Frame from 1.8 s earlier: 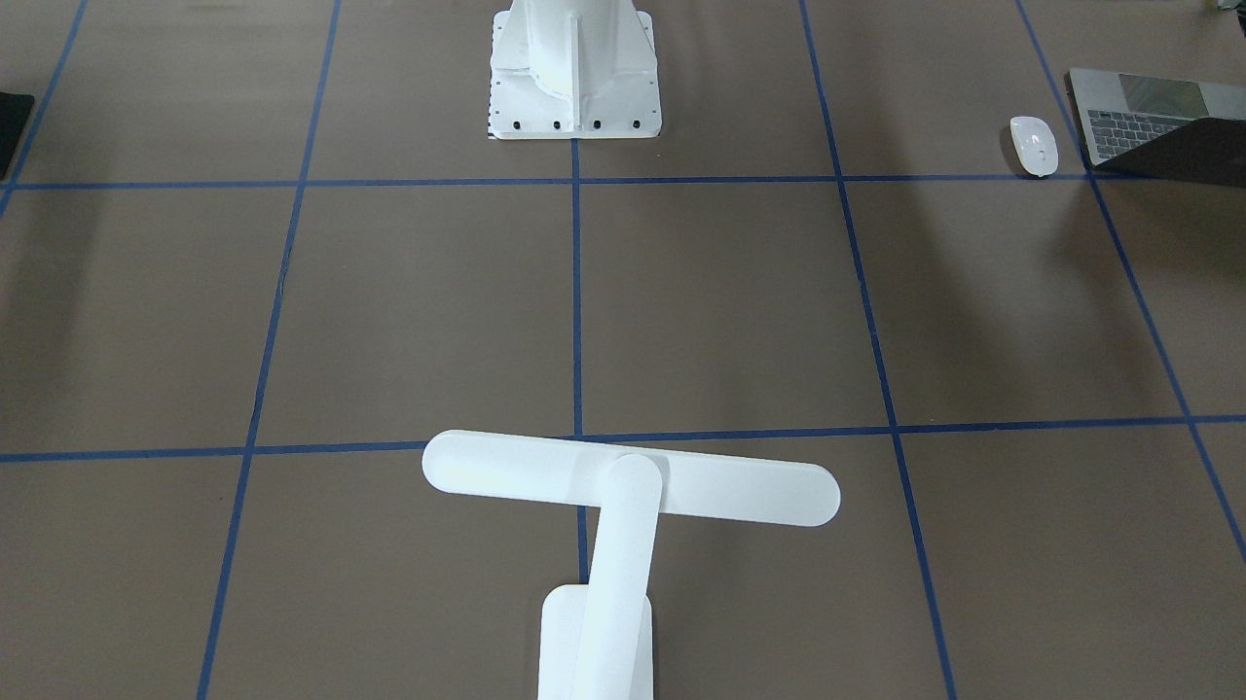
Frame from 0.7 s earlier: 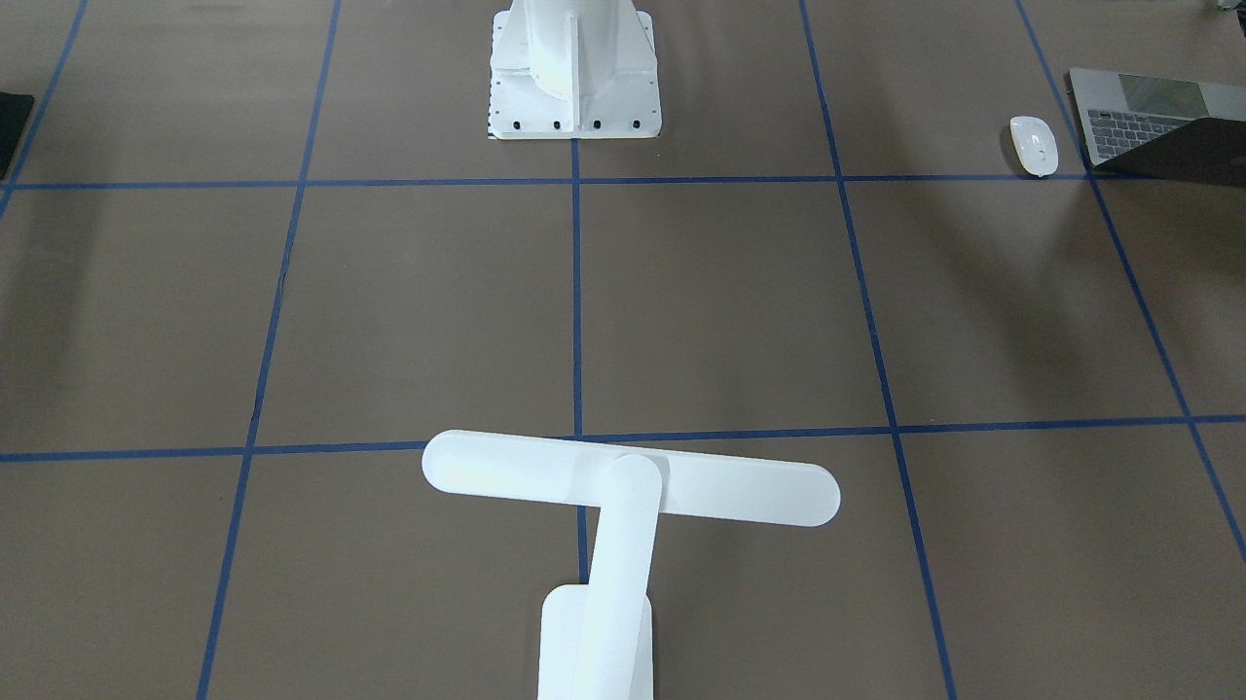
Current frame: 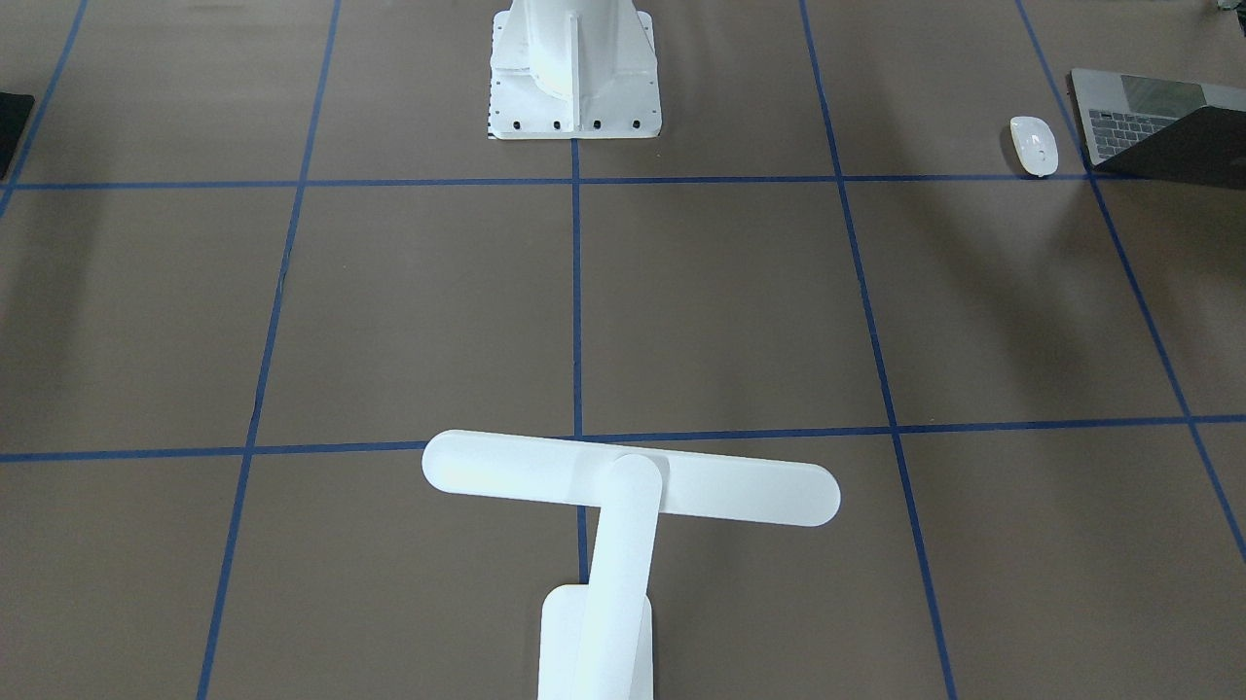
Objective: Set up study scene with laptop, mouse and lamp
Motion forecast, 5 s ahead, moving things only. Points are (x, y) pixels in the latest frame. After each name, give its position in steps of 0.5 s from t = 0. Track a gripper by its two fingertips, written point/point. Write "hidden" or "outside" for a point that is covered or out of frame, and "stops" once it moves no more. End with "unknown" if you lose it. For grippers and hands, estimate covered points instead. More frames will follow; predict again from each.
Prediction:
grey laptop: (1172, 128) (1177, 139) (1182, 150) (1187, 161) (1191, 174) (1190, 188) (1138, 209) (1080, 229) (994, 236) (908, 244) (827, 252)
robot's left gripper: outside outside outside outside outside outside outside (1234, 198)/(1235, 203) (1043, 211)/(1044, 217) (954, 216)/(954, 221) (896, 239)/(897, 244)

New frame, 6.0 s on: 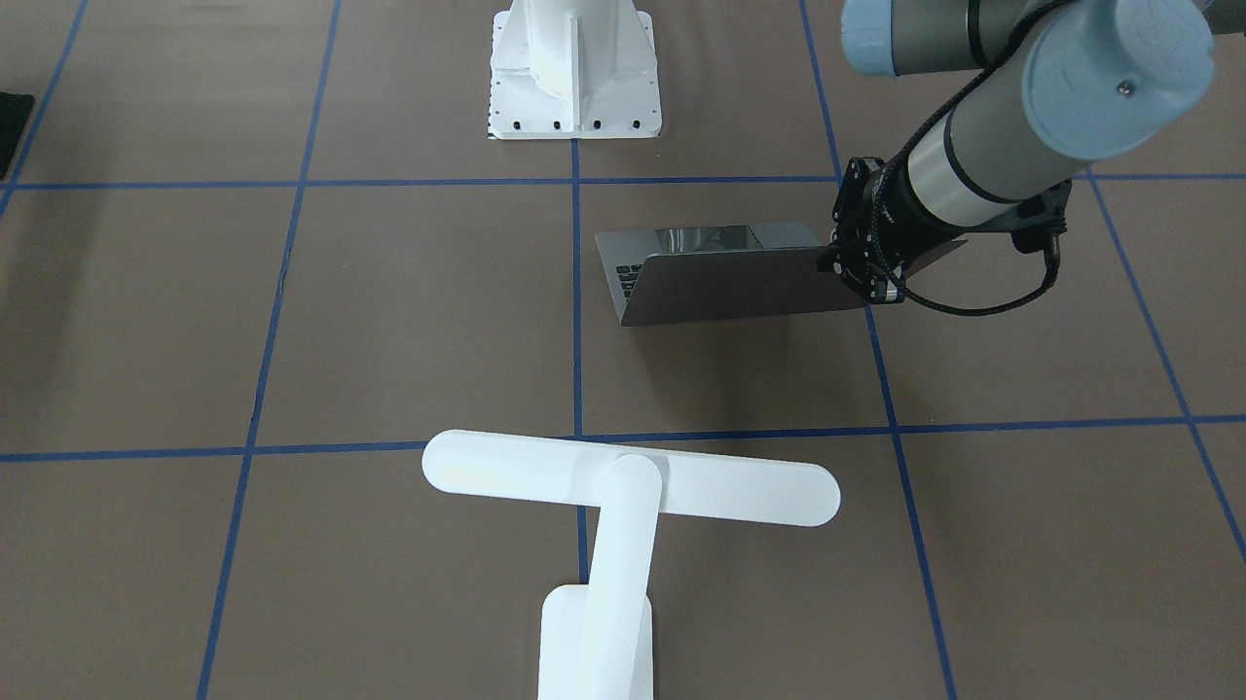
grey laptop: (759, 274) (740, 287) (720, 299) (701, 313) (689, 324) (686, 330) stops
robot's left gripper: (823, 260)/(824, 266) (801, 287)/(801, 292) (791, 311)/(791, 316) (769, 345)/(769, 350) (755, 367)/(756, 372) (746, 375)/(746, 380) (737, 376)/(737, 381) (737, 364)/(738, 393) (741, 333)/(745, 414) (779, 338)/(789, 423) (867, 306)/(872, 385)

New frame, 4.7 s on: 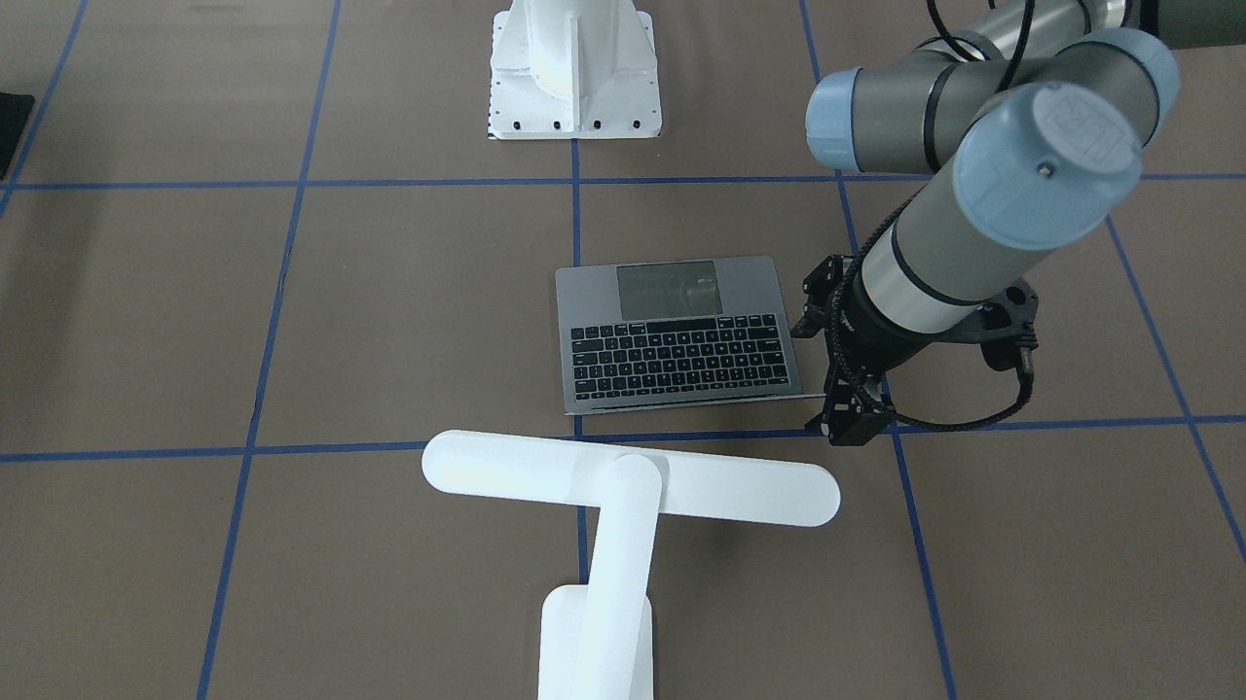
robot's left gripper: (802, 338)/(814, 424) (894, 292)/(889, 366) (952, 269)/(914, 321) (985, 265)/(931, 302) (995, 261)/(932, 287) (1012, 266)/(938, 277) (1014, 264)/(938, 272) (1015, 261)/(937, 268) stops

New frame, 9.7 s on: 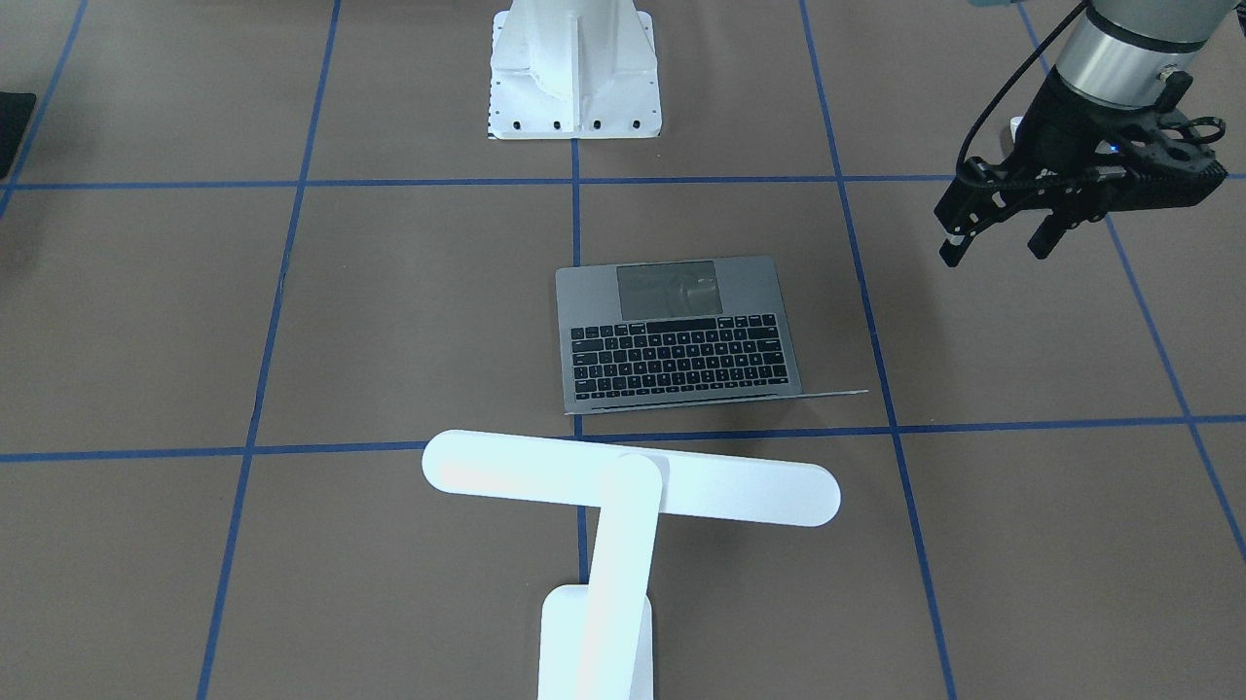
black mouse pad: (12, 126) (12, 125) (12, 125) (13, 126) (18, 132) (29, 143) (112, 187) (218, 230) (300, 260) (364, 285) (410, 308)
robot's left gripper: (1032, 254)/(950, 261) (1032, 254)/(950, 261) (1031, 255)/(949, 262) (1029, 258)/(948, 265) (1035, 257)/(955, 266) (1041, 255)/(962, 265) (1065, 255)/(987, 268) (1078, 255)/(1000, 270) (1092, 258)/(1014, 274) (1096, 260)/(1019, 276) (1103, 267)/(1025, 286)
robot's right gripper: outside outside outside outside outside outside (73, 183)/(73, 184) (204, 218)/(204, 218) (303, 273)/(302, 274) (355, 297)/(354, 297) (410, 323)/(409, 323)

